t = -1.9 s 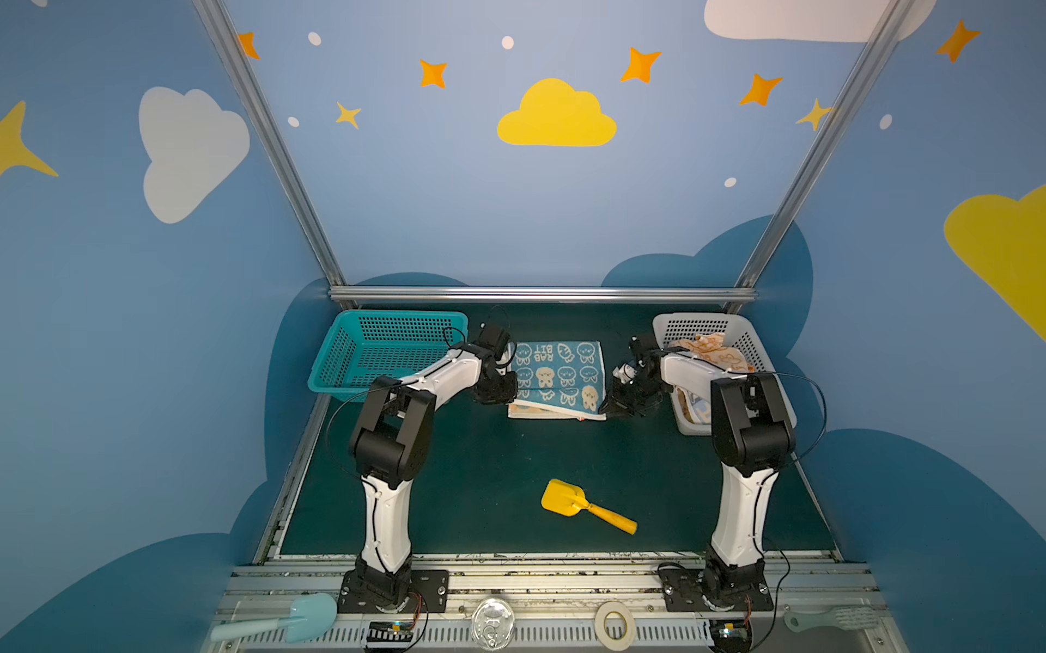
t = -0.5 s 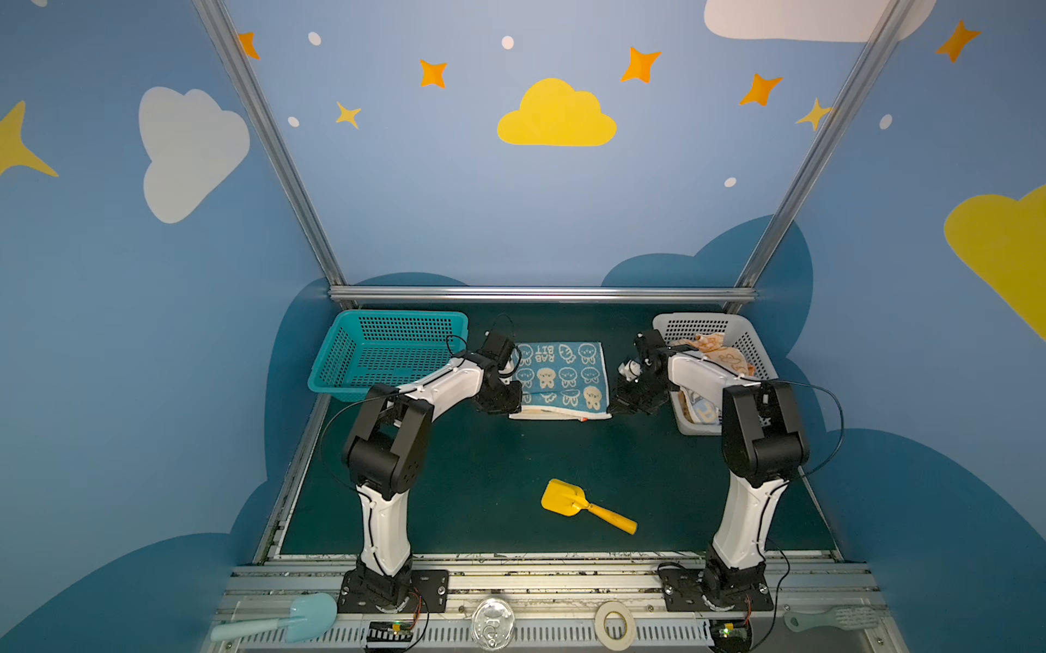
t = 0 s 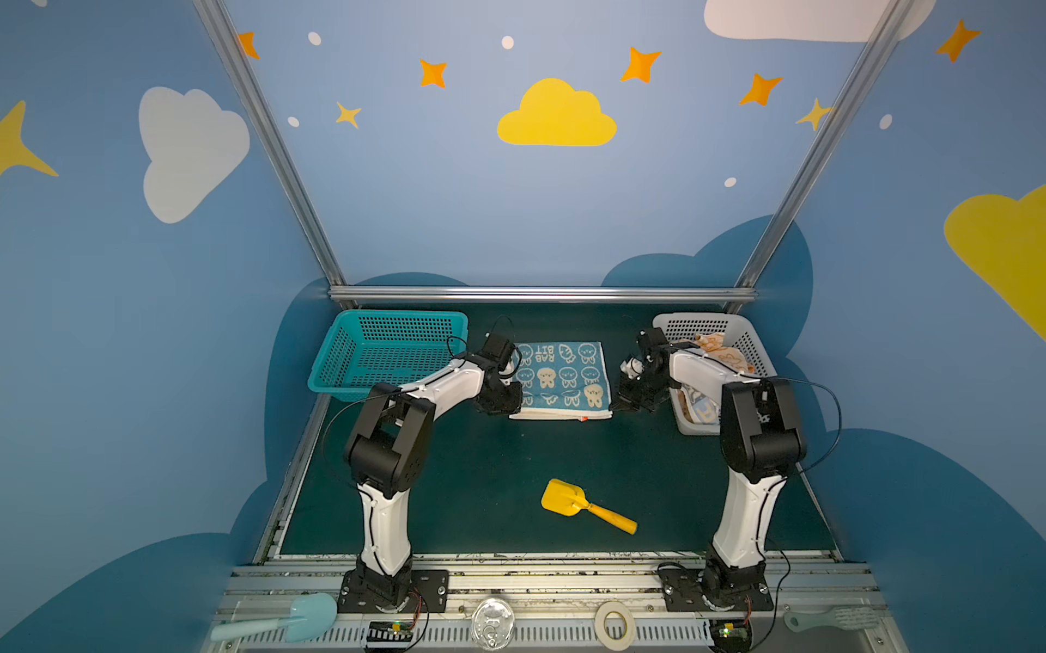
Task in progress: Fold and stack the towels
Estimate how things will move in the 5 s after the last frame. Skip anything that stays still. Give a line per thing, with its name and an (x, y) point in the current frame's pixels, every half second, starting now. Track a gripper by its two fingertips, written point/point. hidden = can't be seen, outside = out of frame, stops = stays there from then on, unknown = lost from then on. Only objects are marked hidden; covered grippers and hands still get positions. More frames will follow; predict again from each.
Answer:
left gripper: (518, 410)/(518, 410) (517, 411)/(517, 411) (518, 410)/(518, 410) (521, 411)/(521, 411) (520, 410)/(520, 410) (516, 411)/(516, 411) (524, 398)/(524, 390) (548, 373)/(548, 354) (557, 359)/(556, 341) (556, 353)/(554, 336) (564, 359)/(562, 341)
right gripper: (615, 406)/(615, 406) (611, 411)/(611, 411) (611, 412)/(611, 412) (615, 414)/(615, 414) (615, 418)/(615, 418) (612, 416)/(612, 416) (610, 416)/(610, 416) (610, 419)/(610, 419) (615, 423)/(615, 423) (623, 429)/(623, 429) (628, 424)/(619, 410)

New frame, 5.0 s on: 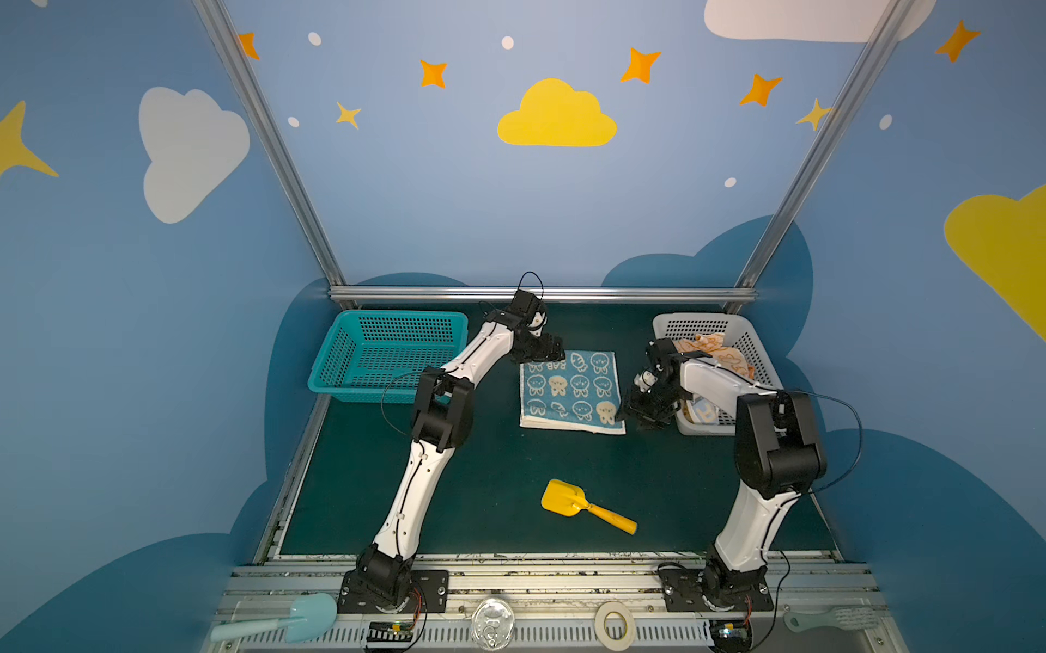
blue rabbit-print towel: (570, 390) (570, 390) (572, 391) (574, 392) (574, 392) (571, 393) (569, 396) (568, 399) (566, 402) (563, 407) (561, 411)
left gripper: (564, 359)/(562, 341) (552, 353)/(544, 335) (557, 379)/(544, 360) (561, 398)/(545, 379) (576, 403)/(560, 383) (574, 408)/(557, 389) (573, 386)/(557, 368) (571, 371)/(555, 353) (563, 375)/(548, 357) (558, 384)/(543, 365) (556, 390)/(541, 371)
right gripper: (628, 424)/(619, 410) (618, 366)/(592, 353) (578, 370)/(556, 356) (554, 372)/(533, 359) (557, 374)/(537, 359) (569, 370)/(548, 355) (593, 361)/(571, 345) (607, 358)/(585, 342) (605, 366)/(582, 351) (601, 375)/(576, 361) (600, 382)/(574, 369)

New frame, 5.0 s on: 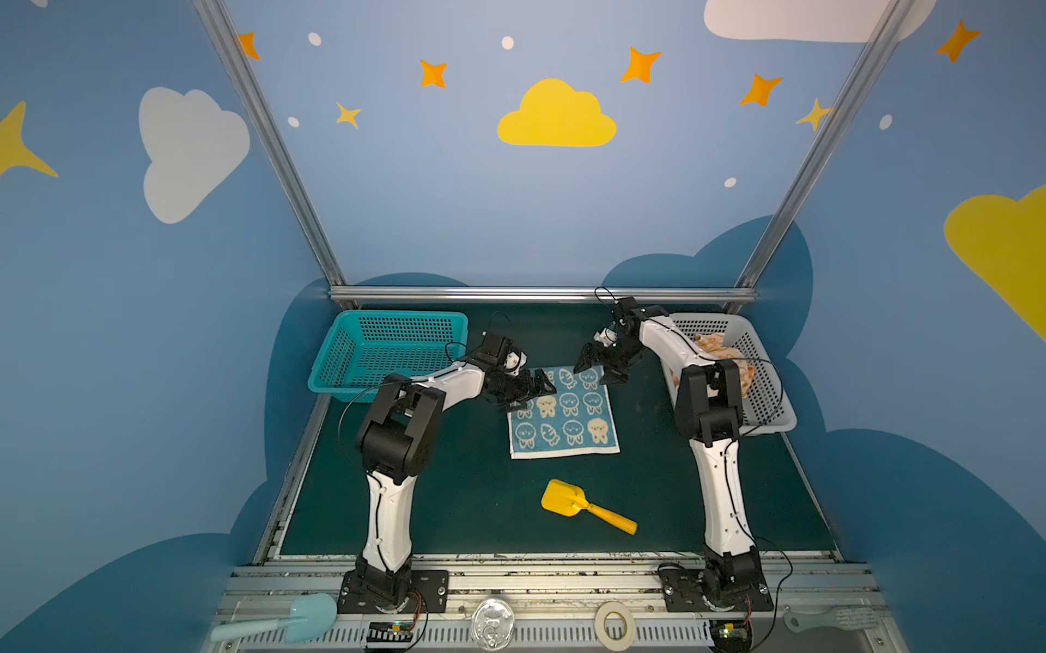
left gripper: (556, 390)/(541, 371) (544, 361)/(539, 341) (533, 351)/(533, 331) (533, 360)/(535, 341) (534, 359)/(537, 340) (529, 363)/(528, 345) (521, 373)/(519, 360) (514, 373)/(514, 364) stops
right gripper: (600, 382)/(574, 369) (623, 362)/(593, 351) (606, 372)/(587, 371) (599, 370)/(589, 368) (595, 368)/(591, 367) (593, 367)/(592, 367) (593, 367)/(592, 367) (593, 367)/(592, 367) (593, 367)/(592, 367) (595, 367)/(595, 367) (603, 367)/(603, 367)

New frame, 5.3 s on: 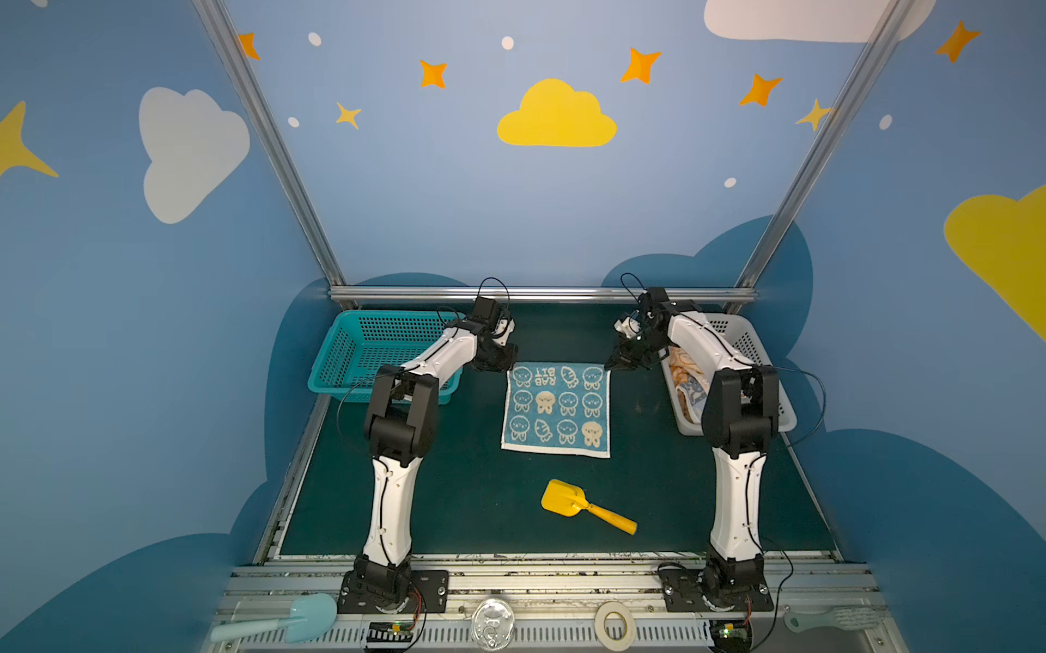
left gripper: (510, 367)/(510, 367) (505, 392)/(505, 392) (505, 424)/(505, 424) (510, 397)/(510, 397) (508, 399)/(508, 399) (506, 408)/(506, 408) (516, 410)/(514, 401) (533, 410)/(527, 389) (531, 412)/(524, 390) (517, 417)/(515, 398) (512, 420)/(512, 408)
right gripper: (608, 367)/(608, 367) (606, 400)/(606, 400) (606, 423)/(606, 423) (606, 401)/(606, 401) (605, 402)/(605, 402) (603, 407)/(602, 406) (606, 407)/(598, 402) (606, 411)/(584, 400) (603, 422)/(580, 412) (608, 425)/(594, 417) (605, 421)/(598, 416)

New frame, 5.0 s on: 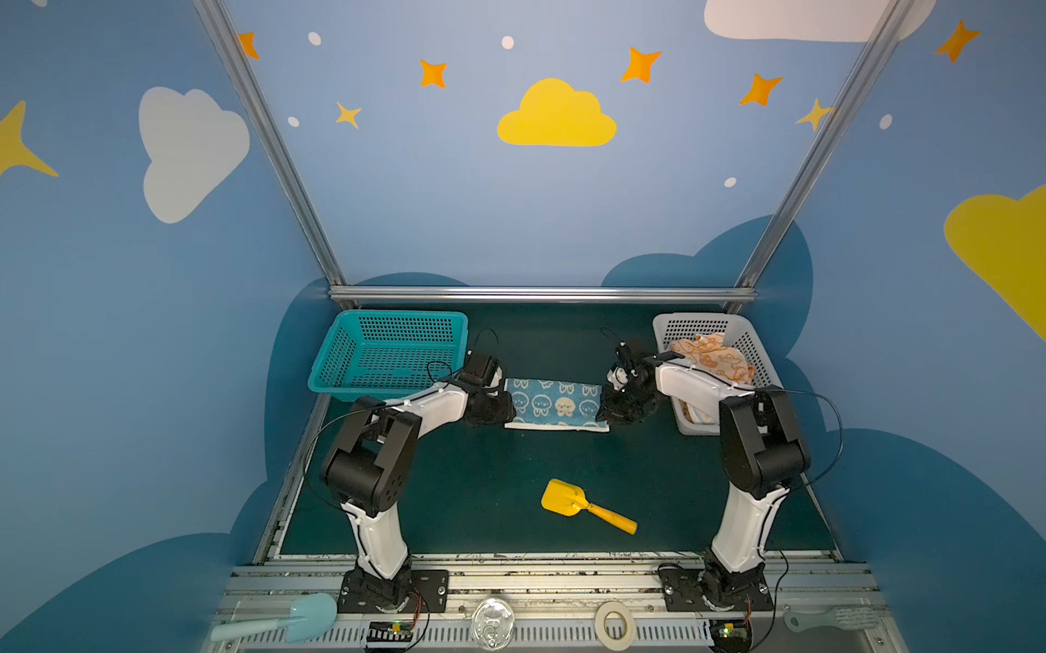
left gripper: (512, 420)/(512, 408) (510, 416)/(511, 410) (510, 413)/(510, 408) (511, 412)/(511, 409) (516, 422)/(517, 413) (530, 415)/(527, 398) (546, 404)/(537, 385) (549, 408)/(538, 389) (543, 398)/(538, 379) (532, 408)/(531, 387) (529, 412)/(530, 393)

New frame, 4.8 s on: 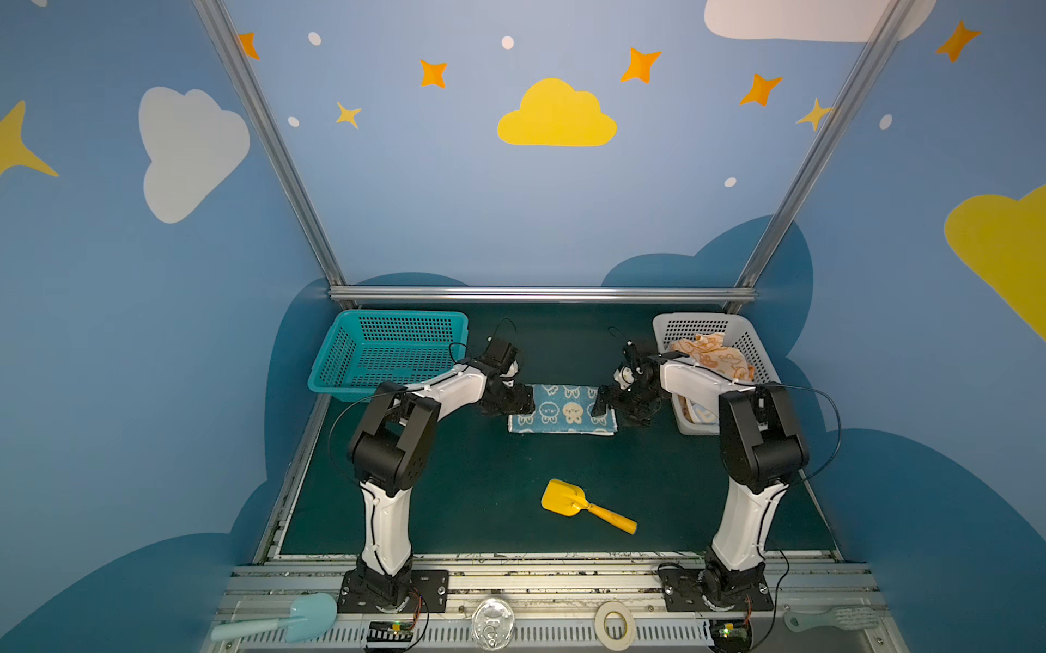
blue rabbit-print towel: (562, 410) (565, 410) (560, 408) (532, 392) (480, 357) (459, 345) (452, 343) (444, 344) (435, 348) (421, 360) (415, 365)
left gripper: (531, 411)/(531, 390) (526, 413)/(529, 398) (522, 411)/(525, 403) (502, 380)/(504, 377) (467, 345)/(469, 343) (436, 338)/(437, 337) (418, 346)/(419, 344) (409, 352)/(410, 350) (401, 357)/(403, 355) (398, 361)/(400, 359) (392, 360)/(394, 358)
right gripper: (618, 423)/(593, 411) (613, 418)/(585, 408) (606, 416)/(578, 408) (589, 404)/(562, 399) (556, 379)/(534, 374) (533, 376)/(512, 371) (515, 369)/(495, 365) (502, 374)/(483, 368) (492, 377)/(474, 370) (493, 376)/(475, 369) (497, 383)/(480, 378)

